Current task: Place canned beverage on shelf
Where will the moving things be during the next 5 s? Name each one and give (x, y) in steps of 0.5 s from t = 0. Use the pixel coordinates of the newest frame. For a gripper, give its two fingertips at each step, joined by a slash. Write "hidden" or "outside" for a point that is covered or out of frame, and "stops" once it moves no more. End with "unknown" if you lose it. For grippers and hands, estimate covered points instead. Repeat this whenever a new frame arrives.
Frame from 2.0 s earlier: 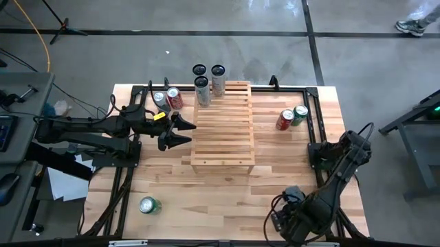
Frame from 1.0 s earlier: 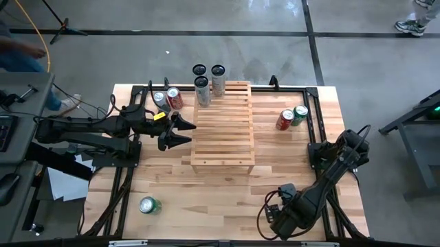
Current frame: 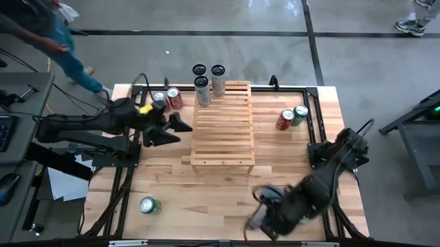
tall silver can with black lid: (260, 217) (230, 179) (218, 162) (217, 158) (197, 143) (175, 126) (189, 136) (202, 146) (211, 151) (220, 149) (231, 140)
robot's left gripper: (192, 131)/(181, 140) (204, 142)/(196, 161) (215, 158)/(210, 173) (215, 162)/(212, 173) (195, 146)/(195, 155) (185, 131)/(180, 138) (194, 139)/(188, 147) (207, 160)/(198, 166) (221, 157)/(212, 161) (222, 155)/(212, 160) (210, 125)/(194, 131)
robot's right gripper: (264, 222)/(271, 211) (228, 176)/(232, 165) (223, 163)/(224, 150) (223, 162)/(222, 149) (238, 164)/(238, 144) (247, 157)/(250, 136) (210, 143)/(212, 126) (214, 140)/(207, 125) (218, 151)/(207, 134) (217, 149)/(211, 138) (240, 136)/(237, 124)

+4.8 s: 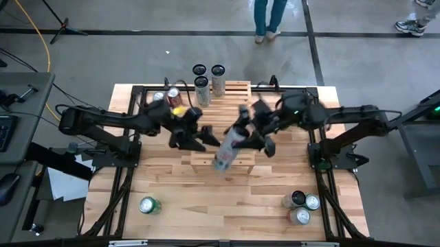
tall silver can with black lid: (230, 148) (231, 127) (225, 105) (221, 95) (220, 94) stops
robot's left gripper: (220, 145)/(206, 149) (189, 98)/(185, 109) (177, 94)/(181, 107) (178, 94)/(182, 108) (178, 94)/(182, 108) (178, 95)/(182, 107) (178, 95)/(182, 108) (178, 95)/(182, 108) (181, 103)/(183, 116) (181, 99)/(182, 114) (188, 108)/(186, 119)
robot's right gripper: (233, 146)/(225, 134) (233, 127)/(236, 117) (215, 95)/(223, 86) (210, 91)/(219, 84) (212, 86)/(221, 80) (211, 85)/(222, 78) (210, 86)/(221, 78) (207, 74)/(218, 65) (238, 102)/(246, 89) (260, 129)/(265, 119) (261, 127)/(265, 117)

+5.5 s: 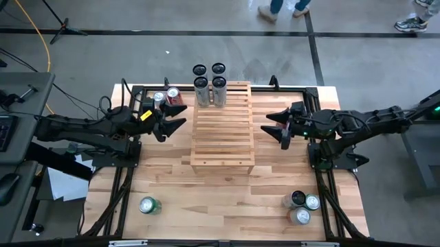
red soda can with white lettering: (175, 99) (175, 99) (175, 99) (175, 99) (175, 99) (175, 99) (175, 99) (173, 104) (169, 110) (177, 115) (197, 116)
robot's left gripper: (187, 107)/(186, 119) (187, 105)/(186, 116) (166, 94)/(178, 94) (164, 89)/(178, 89) (166, 87)/(180, 91) (167, 92)/(181, 96) (168, 94)/(181, 98) (161, 83)/(172, 87) (146, 88)/(158, 93) (169, 118)/(177, 126) (190, 107)/(196, 119)
robot's right gripper: (261, 126)/(265, 117) (261, 126)/(265, 117) (261, 125)/(265, 117) (254, 131)/(259, 123) (249, 139)/(254, 131) stops

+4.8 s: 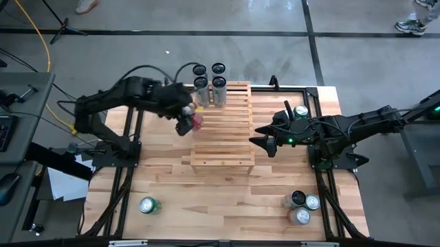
red soda can with white lettering: (192, 117) (203, 115) stops
robot's left gripper: (184, 108)/(191, 120) (196, 105)/(201, 118) (198, 103)/(203, 116) (199, 101)/(204, 117) (199, 99)/(205, 115) (200, 86)/(207, 102) (190, 104)/(196, 115) (188, 106)/(190, 115) stops
robot's right gripper: (249, 139)/(254, 131) (249, 139)/(254, 131) (249, 139)/(254, 131) (249, 139)/(254, 131) (249, 139)/(254, 131) (249, 137)/(253, 129) (277, 115)/(289, 111) (278, 113)/(290, 114) (282, 109)/(294, 110) (282, 111)/(295, 112) (281, 113)/(297, 114)

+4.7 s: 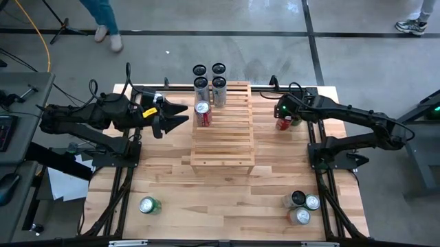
red soda can: (285, 120) (285, 120) (285, 120) (275, 111) (259, 107) (230, 116) (223, 117) stops
robot's left gripper: (188, 108)/(189, 116) (188, 108)/(189, 116) (188, 108)/(189, 117) (189, 112)/(189, 121) (189, 112)/(189, 121) (189, 110)/(188, 120) (189, 108)/(187, 118) (189, 108)/(187, 117) (188, 107)/(186, 117) (177, 101)/(177, 113) (183, 116)/(182, 128)
robot's right gripper: (282, 111)/(296, 112) (280, 113)/(296, 114) (278, 115)/(294, 117) (279, 117)/(291, 118) (258, 104)/(269, 98) (225, 118)/(234, 106) (219, 118)/(228, 106) (217, 119)/(226, 107) (217, 119)/(227, 104) (244, 114)/(254, 98) (270, 119)/(283, 105)

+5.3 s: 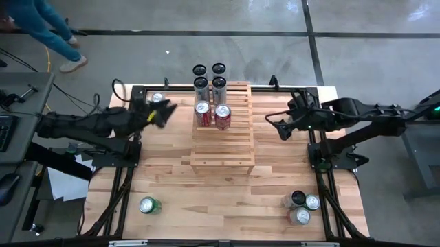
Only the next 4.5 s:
silver and red soda can: (160, 104) (160, 104) (160, 104) (160, 104) (160, 105) (157, 102) (164, 114) (179, 130) (192, 133) (202, 136)
robot's left gripper: (170, 100)/(177, 104) (143, 98)/(157, 96) (148, 94)/(162, 92) (151, 95)/(165, 94) (151, 101)/(164, 100) (150, 99)/(161, 99) (146, 107)/(157, 111) (184, 124)/(189, 137) (199, 128)/(202, 142) (202, 123)/(205, 138)

